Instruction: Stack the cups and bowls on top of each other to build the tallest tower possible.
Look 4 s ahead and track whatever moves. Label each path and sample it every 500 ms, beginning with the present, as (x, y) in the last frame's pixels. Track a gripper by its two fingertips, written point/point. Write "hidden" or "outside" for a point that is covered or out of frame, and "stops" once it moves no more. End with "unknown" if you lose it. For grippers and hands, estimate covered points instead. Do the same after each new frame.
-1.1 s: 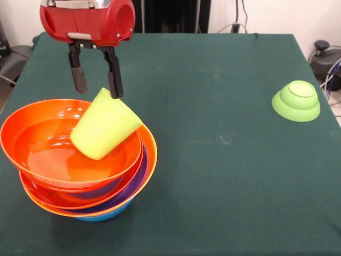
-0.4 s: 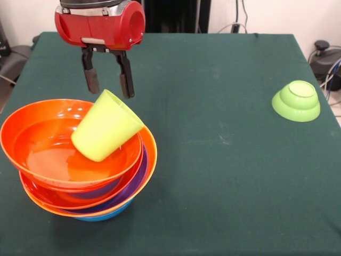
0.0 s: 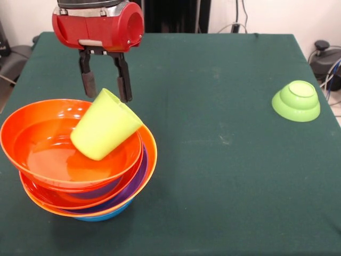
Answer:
gripper: (122, 100)/(98, 97) (120, 102)/(95, 98) (117, 102)/(92, 98) (116, 104)/(91, 99) (116, 104)/(92, 100) (116, 104)/(91, 100) (115, 93)/(90, 88) (105, 72)/(80, 67) (93, 66)/(66, 61)

